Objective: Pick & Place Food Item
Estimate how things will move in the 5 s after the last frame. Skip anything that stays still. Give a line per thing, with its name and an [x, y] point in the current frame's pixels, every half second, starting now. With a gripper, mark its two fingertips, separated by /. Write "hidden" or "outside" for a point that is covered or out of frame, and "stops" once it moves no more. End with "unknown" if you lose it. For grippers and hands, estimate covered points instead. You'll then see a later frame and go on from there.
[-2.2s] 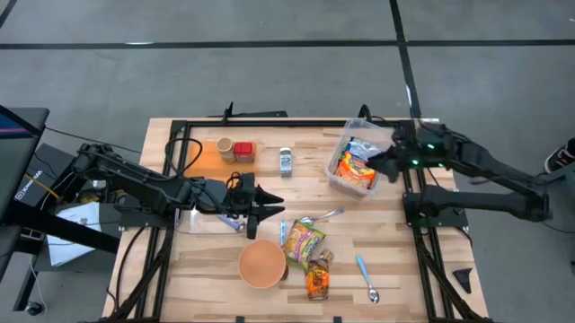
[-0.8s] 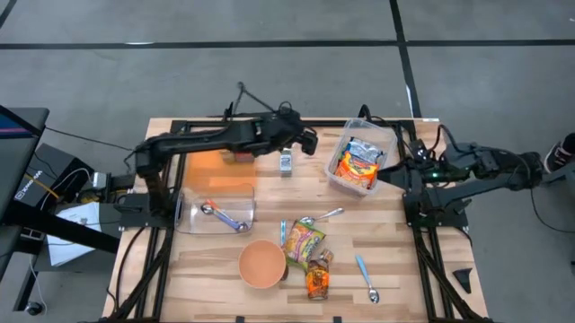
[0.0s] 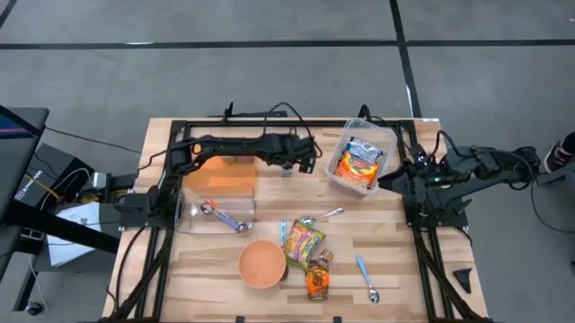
white-capped spice bottle: [286, 161] [286, 161] [286, 161] hidden hidden [289, 200] [289, 201] [289, 203] [289, 202] [293, 194] [296, 172]
robot's left gripper: [284, 158]/[301, 162] [279, 167]/[297, 169] [281, 168]/[297, 168] [284, 168]/[294, 169] [284, 190]/[294, 195] [287, 182]/[301, 189] [291, 176]/[305, 183] [291, 187]/[304, 194] [290, 190]/[300, 197] [298, 171]/[308, 175] [295, 162]/[306, 163]

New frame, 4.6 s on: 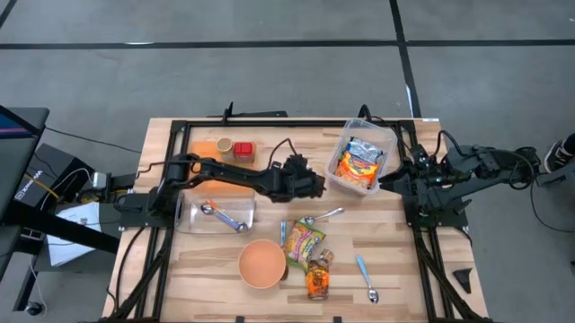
white-capped spice bottle: hidden [296, 172] [297, 169] [296, 153] [306, 158] [306, 164] [305, 168] hidden [305, 168] stops
robot's left gripper: [299, 165]/[309, 168] [292, 162]/[303, 164] [294, 158]/[304, 161] [293, 142]/[303, 146] [307, 147]/[316, 153] [306, 146]/[321, 156] [308, 140]/[324, 151] [310, 138]/[318, 156] [307, 141]/[312, 161] [312, 154]/[314, 173] [305, 157]/[307, 174]

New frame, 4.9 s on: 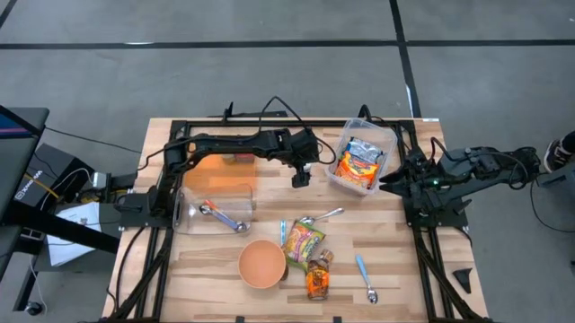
white-capped spice bottle: [305, 168] [295, 169] [287, 170] [287, 170] [287, 169] hidden hidden hidden [208, 153] stops
robot's left gripper: [307, 157]/[309, 175] [307, 159]/[309, 169] [308, 164]/[308, 164] [294, 153]/[297, 166] [287, 160]/[292, 176] [287, 163]/[291, 172] [285, 152]/[290, 162] [233, 135]/[242, 143] [205, 137]/[216, 141] [198, 148]/[210, 149] [201, 147]/[212, 148]

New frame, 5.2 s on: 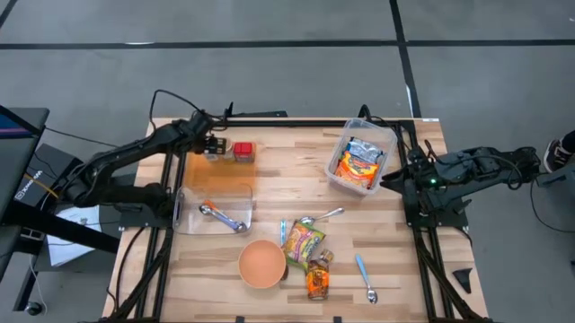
robot's left gripper: [203, 144]/[213, 145] [206, 143]/[218, 144] [207, 141]/[218, 143] [209, 141]/[221, 142] [212, 144]/[223, 144] [211, 142]/[218, 142] [213, 163]/[213, 163] [218, 163]/[218, 163] [220, 157]/[220, 157] [228, 165]/[228, 165] [245, 195]/[245, 195]

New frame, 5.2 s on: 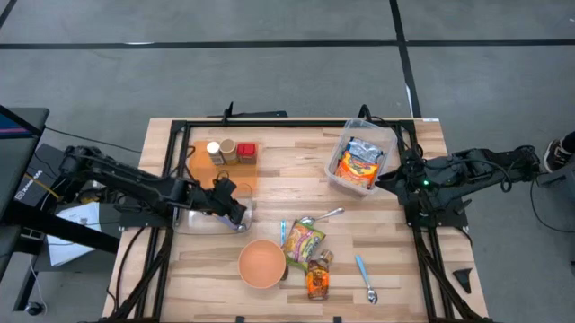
robot's left gripper: [246, 207]/[246, 207] [251, 212]/[251, 212] [251, 220]/[251, 220] [249, 229]/[249, 229] [250, 228]/[250, 228] [250, 215]/[250, 215] [257, 204]/[257, 204] [291, 206]/[290, 212] [315, 220]/[313, 234] [298, 241]/[296, 250] [297, 237]/[295, 246]

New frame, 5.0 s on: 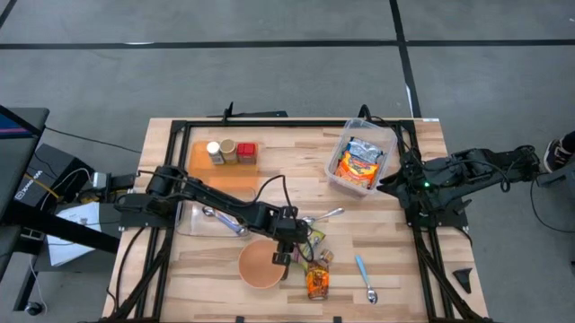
green snack packet: [303, 244] [305, 244] [307, 244] [308, 245] [309, 245] [309, 244] [312, 241] [316, 238] [319, 224] [322, 203] [325, 182]
robot's left gripper: [296, 238]/[295, 246] [297, 239]/[296, 245] [300, 241]/[300, 241] [306, 240]/[305, 250] [305, 239]/[305, 244] [303, 237]/[302, 245] [303, 243]/[302, 244] [309, 242]/[309, 242] [320, 206]/[320, 206] [326, 179]/[326, 179] [328, 181]/[328, 181]
robot's right gripper: [376, 188]/[379, 182] [376, 188]/[379, 182] [376, 188]/[379, 182] [376, 188]/[379, 182] [376, 188]/[379, 182] [376, 188]/[379, 182] [376, 188]/[379, 182] [376, 187]/[379, 182] [371, 182]/[373, 176] [360, 182]/[362, 177] [341, 187]/[344, 182]

